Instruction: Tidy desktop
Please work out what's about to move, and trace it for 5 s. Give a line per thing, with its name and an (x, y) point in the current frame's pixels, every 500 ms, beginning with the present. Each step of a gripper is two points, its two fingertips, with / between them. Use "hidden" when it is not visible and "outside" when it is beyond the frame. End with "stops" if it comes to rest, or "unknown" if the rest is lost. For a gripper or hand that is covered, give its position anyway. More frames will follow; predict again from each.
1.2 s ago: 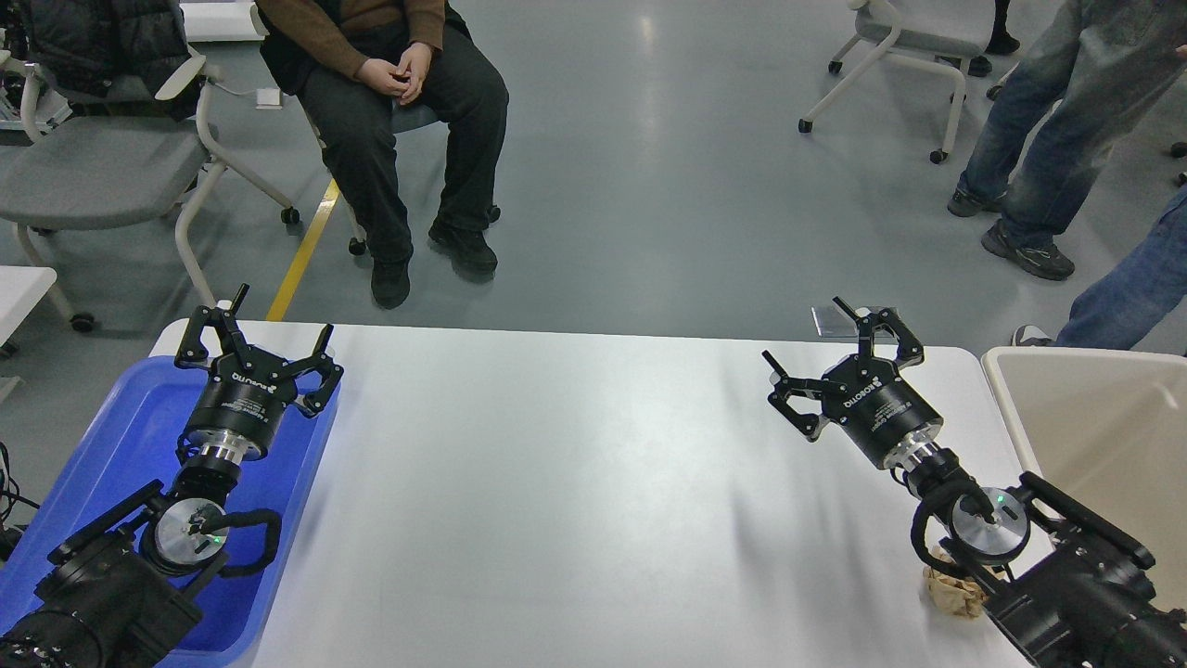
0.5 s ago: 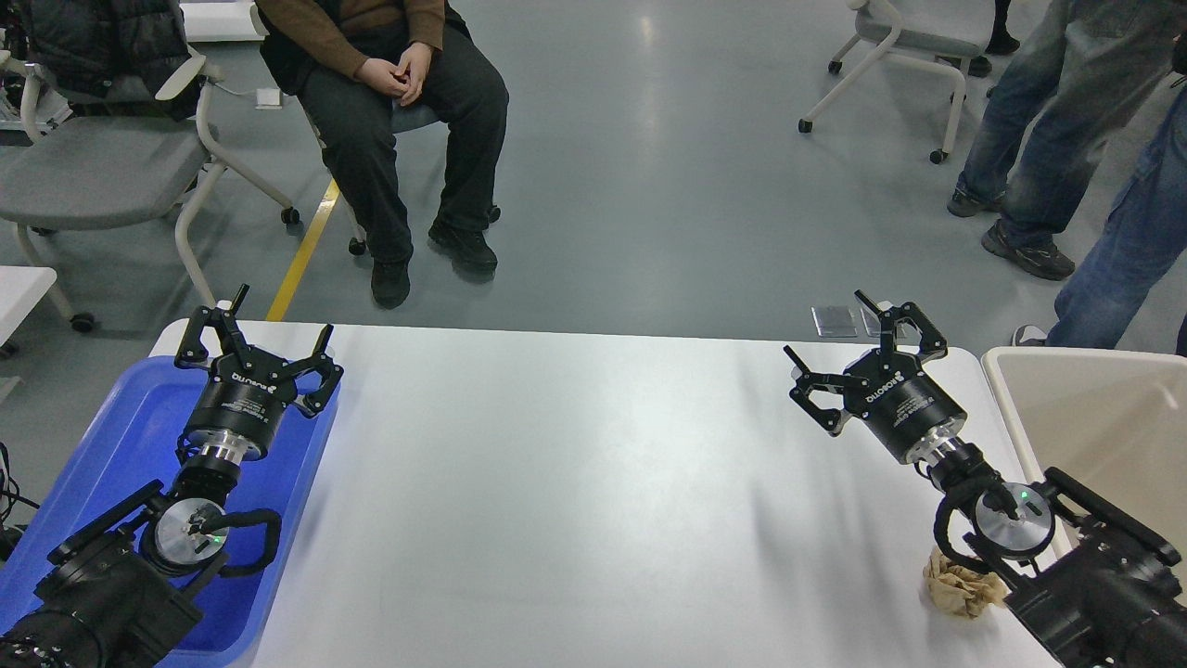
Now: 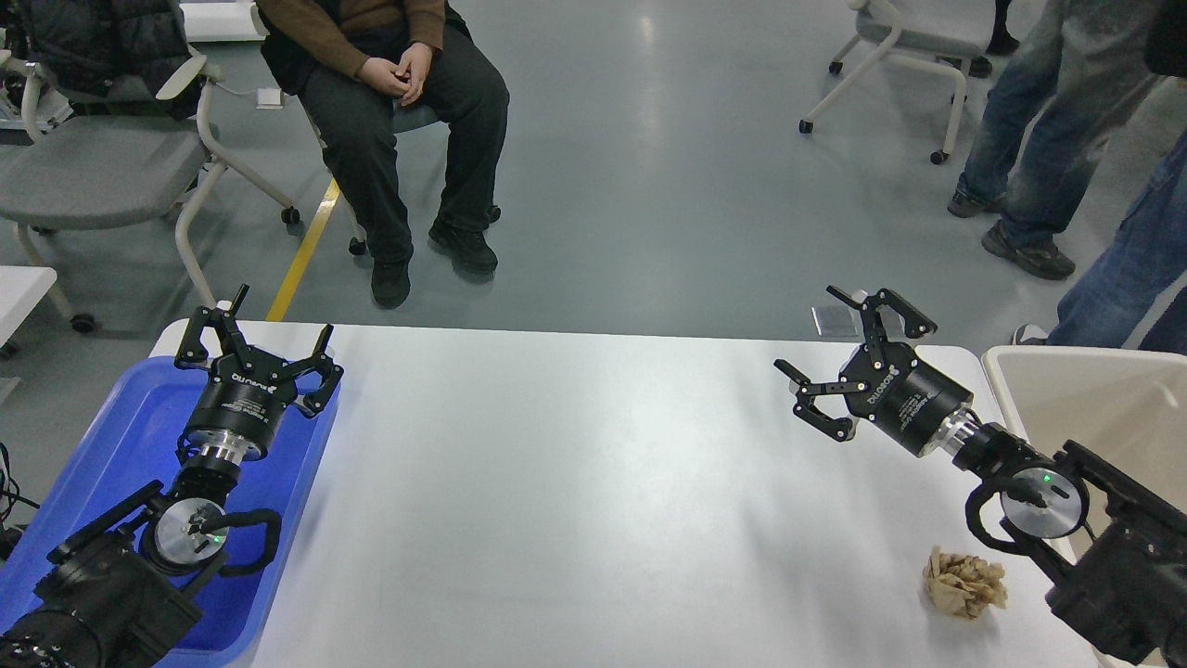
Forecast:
crumpled brown paper ball: (964, 583) (964, 583) (964, 583) (964, 583) (964, 583) (961, 584) (955, 583) (961, 570) (966, 557) (997, 530) (1107, 429)
robot's right gripper: (823, 274)/(773, 340) (843, 277)/(845, 345) (944, 388)/(1001, 422) (964, 488)/(1035, 489) (934, 520)/(1002, 516) (914, 543)/(980, 539) (905, 554)/(971, 550) (901, 558)/(943, 558) (922, 558)/(922, 558) (965, 515)/(965, 515) (1063, 412)/(1063, 412)

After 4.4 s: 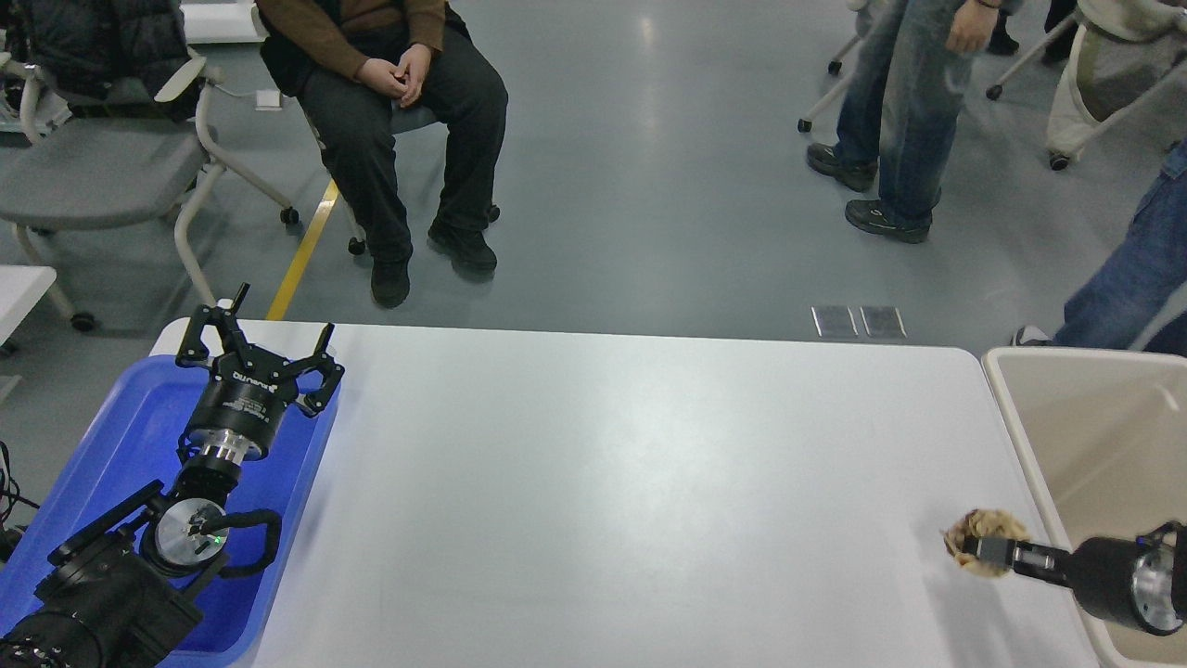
crumpled brown paper ball: (985, 542) (1095, 440) (1174, 367) hidden hidden (1172, 471) hidden hidden hidden hidden hidden
robot's right gripper: (954, 523)/(954, 523) (1051, 423)/(1051, 423) outside outside outside (1165, 479)/(1165, 479) (1164, 458)/(1139, 506) (1170, 446)/(1136, 514) (1135, 383)/(1102, 451) (1039, 199)/(990, 276) (916, 120)/(857, 206)

